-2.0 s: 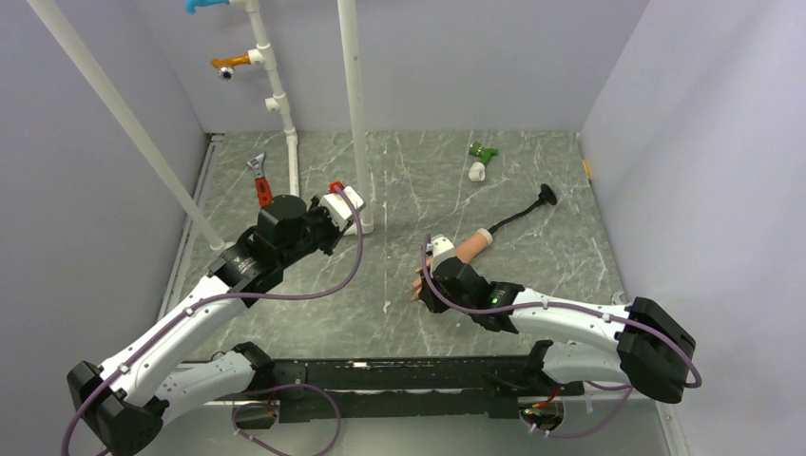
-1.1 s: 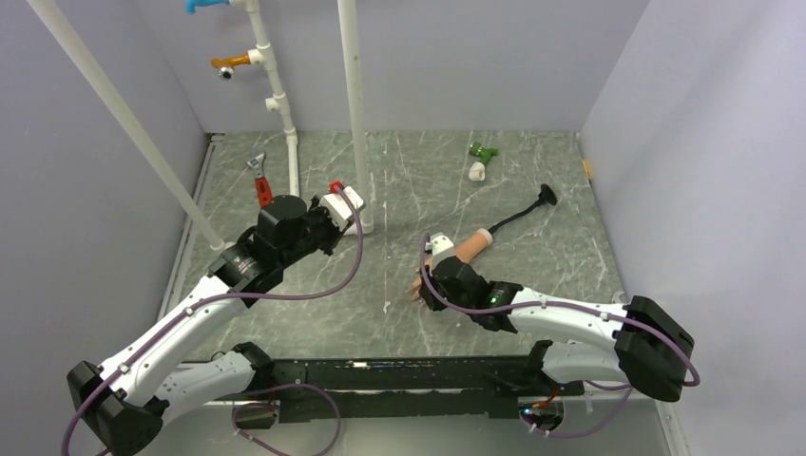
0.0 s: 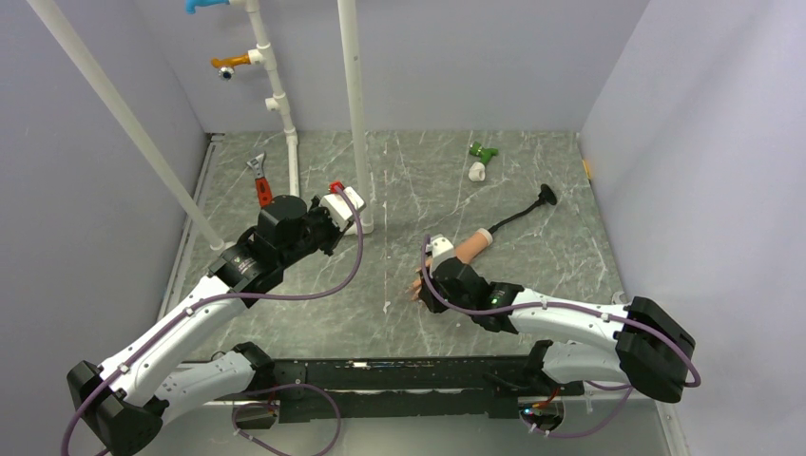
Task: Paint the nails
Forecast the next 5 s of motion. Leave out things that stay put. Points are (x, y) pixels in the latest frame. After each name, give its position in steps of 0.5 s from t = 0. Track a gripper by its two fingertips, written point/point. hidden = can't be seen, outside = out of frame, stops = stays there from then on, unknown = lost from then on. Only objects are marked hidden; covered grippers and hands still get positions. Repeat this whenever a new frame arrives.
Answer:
nail polish bottle: hidden hidden hidden hidden hidden hidden (369, 231) (378, 246) stops
white brush cap: hidden hidden hidden hidden hidden hidden hidden (414, 226) (400, 229) stops
robot's left gripper: (347, 216)/(351, 221) (347, 216)/(351, 221) (348, 217)/(352, 222) (349, 218)/(353, 223) (349, 218)/(353, 223) (350, 219)/(355, 224) (365, 230)/(368, 237) (373, 244)/(375, 251) stops
robot's right gripper: (421, 293)/(426, 291) (424, 294)/(429, 291) (424, 295)/(429, 292) (419, 295)/(424, 292) (416, 290)/(421, 287) (424, 260)/(429, 258) (427, 227)/(432, 225) (410, 224)/(414, 219) (394, 231)/(397, 226) stops

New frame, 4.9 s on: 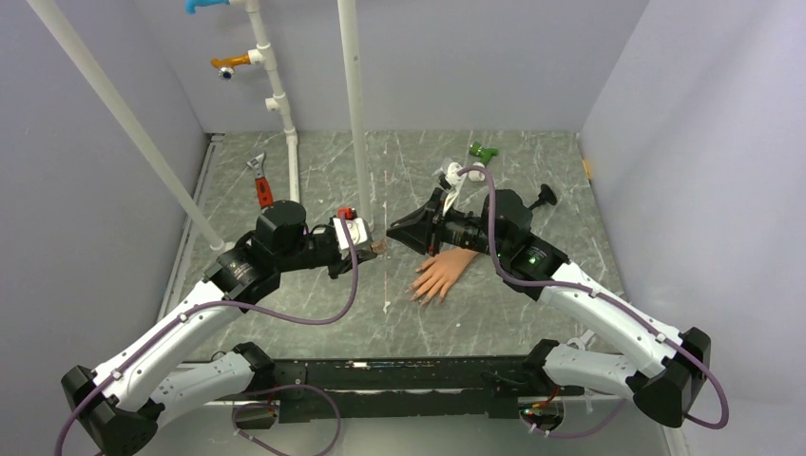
nail polish bottle: (378, 247) (378, 248) (378, 249) (378, 250) (377, 251) (376, 251) (374, 251) (371, 247) (366, 235) (362, 228) (367, 237)
white brush cap: (394, 228) (393, 229) (391, 231) (390, 234) hidden hidden hidden hidden hidden (373, 220) (379, 231)
robot's left gripper: (374, 247)/(376, 254) (374, 247)/(376, 254) (374, 248)/(376, 255) (373, 250)/(375, 257) (373, 250)/(375, 257) (373, 250)/(375, 257) (372, 250)/(374, 257) (369, 244)/(371, 251) (361, 233)/(365, 240) (358, 228)/(362, 234) (365, 235)/(368, 242)
robot's right gripper: (388, 230)/(391, 225) (387, 231)/(390, 227) (385, 235)/(388, 230) (382, 238)/(385, 233) (385, 240)/(389, 235) (382, 243)/(385, 238) (375, 246)/(378, 240) (374, 239)/(378, 234) (372, 226)/(377, 223) (370, 232)/(399, 216) (381, 238)/(400, 212)

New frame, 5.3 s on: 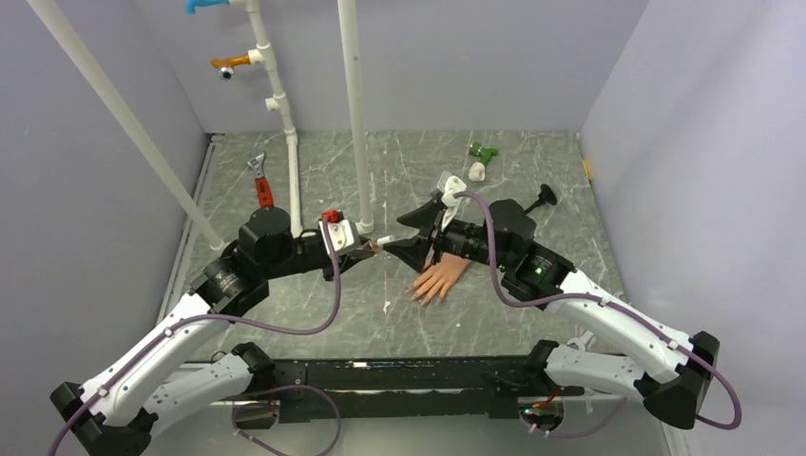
nail polish bottle: (373, 246) (374, 249) (374, 249) (367, 244) (361, 238) (359, 232) (359, 228) (366, 230) (373, 237) stops
white brush cap: (385, 241) (388, 244) (387, 243) (381, 237) hidden (371, 222) (371, 220) (378, 222) (383, 228) stops
robot's left gripper: (371, 244)/(373, 251) (374, 248)/(376, 255) (374, 248)/(376, 255) (369, 242)/(372, 249) (361, 236)/(364, 243) (359, 231)/(362, 238) (356, 226)/(360, 233) (359, 223)/(363, 230) (368, 233)/(370, 241) stops
robot's right gripper: (384, 244)/(396, 220) (382, 255)/(389, 230) (382, 248)/(383, 242) (378, 239)/(380, 233) (371, 232)/(374, 228) (368, 230)/(381, 220) (366, 232)/(389, 214) (387, 244)/(403, 212) (398, 244)/(402, 214) (393, 249)/(395, 209) (385, 231)/(385, 204)

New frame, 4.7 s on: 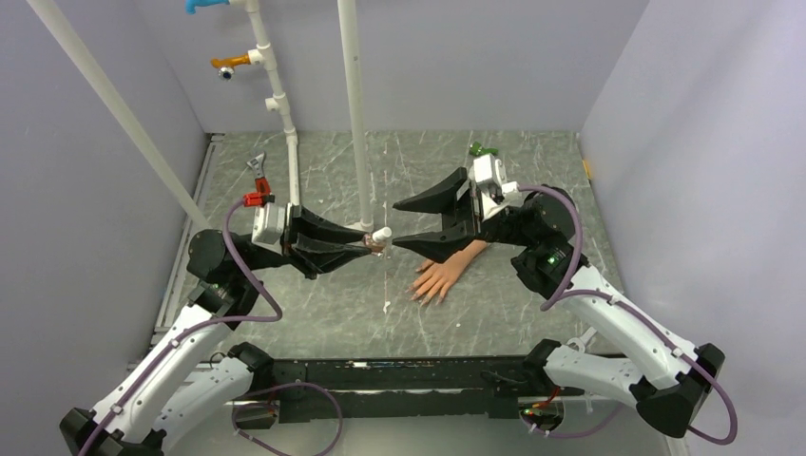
nail polish bottle: (375, 243) (374, 243) (374, 241) (374, 240) (372, 236) (364, 226) (356, 218) (363, 225) (369, 232) (370, 239) (370, 242)
white brush cap: (382, 234) (377, 229) (377, 227) (377, 226) (375, 220) (367, 209) (358, 202) (367, 211) (373, 220) (375, 227) (375, 229)
robot's left gripper: (369, 238)/(369, 246) (369, 237)/(369, 246) (368, 235)/(369, 244) (369, 235)/(369, 244) (367, 231)/(368, 239) (358, 218)/(360, 226) (350, 210)/(353, 217) (352, 212)/(355, 219) (365, 229)/(365, 237) (366, 236)/(366, 244) (366, 236)/(366, 244)
robot's right gripper: (393, 237)/(394, 205) (378, 239)/(376, 214) (374, 244)/(371, 213) (365, 236)/(364, 223) (363, 225)/(363, 218) (354, 209)/(356, 203) (338, 217)/(351, 193) (340, 232)/(362, 188) (387, 228)/(390, 189) (377, 235)/(374, 205) (374, 234)/(370, 211)

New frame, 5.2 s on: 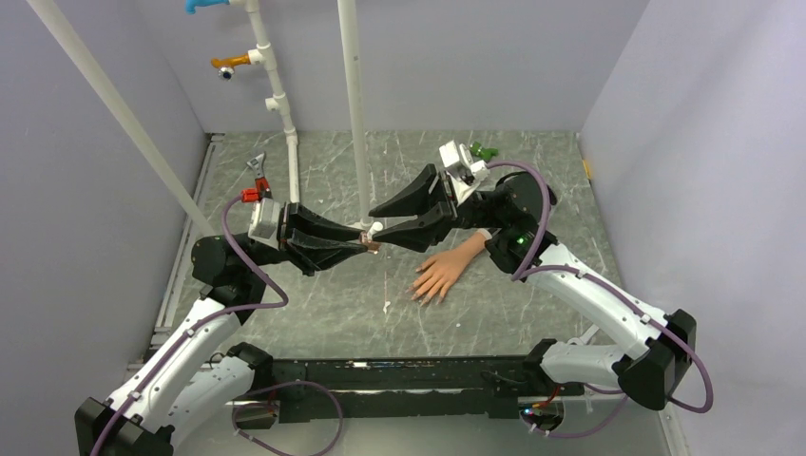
nail polish bottle: (370, 242) (367, 239) (360, 234) (358, 223) (359, 221) (363, 225) (364, 227) (363, 229) (359, 226) (354, 220) (351, 217)
white brush cap: (375, 229) (372, 227) (365, 221) (361, 208) (363, 207) (367, 212) (368, 214) (367, 214) (363, 211) (359, 204) (357, 201)
robot's left gripper: (366, 236)/(366, 244) (364, 236)/(364, 244) (357, 229)/(358, 237) (353, 219)/(355, 226) (353, 215)/(355, 222) (359, 221)/(360, 228) (359, 223)/(360, 231) (358, 223)/(360, 231) (355, 222)/(357, 230) (350, 216)/(352, 224) (348, 213)/(351, 220)
robot's right gripper: (373, 234)/(369, 213) (366, 233)/(364, 226) (356, 226)/(356, 218) (353, 210)/(356, 204) (345, 238)/(362, 199) (364, 248)/(366, 203) (356, 234)/(357, 210) (356, 216)/(357, 209) (351, 215)/(352, 207) (347, 205)/(351, 199) (348, 198)/(353, 195)

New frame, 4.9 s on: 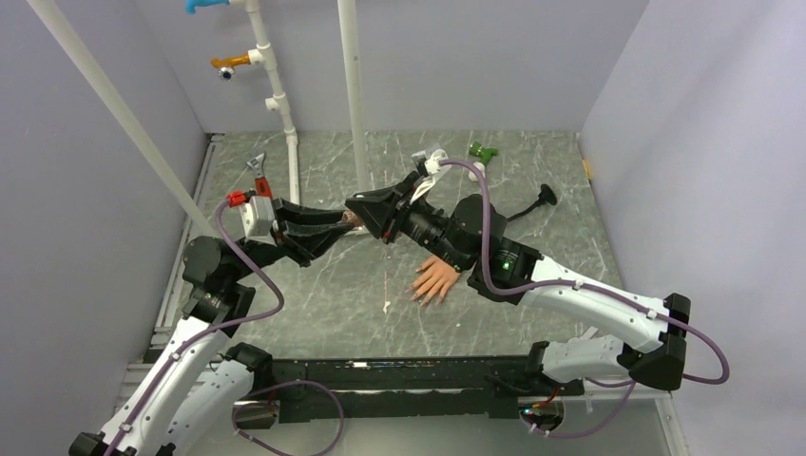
nail polish bottle: (351, 218) (350, 214) (356, 219) (362, 224) (364, 227) (364, 228) (364, 228) (360, 223) (357, 218) (353, 212) (353, 213)
white brush cap: (358, 202) (355, 199) (361, 205) (367, 210) (369, 214) (369, 214) (369, 213) (365, 208) (362, 203) (357, 198) (356, 199)
robot's right gripper: (348, 199)/(353, 195) (337, 209)/(362, 193) (353, 225)/(383, 190) (376, 231)/(387, 195) (368, 229)/(373, 201) (365, 219)/(367, 208) (366, 214)/(367, 208) (359, 211)/(362, 206) (356, 203)/(361, 200) (341, 213)/(368, 198) (357, 223)/(384, 196)

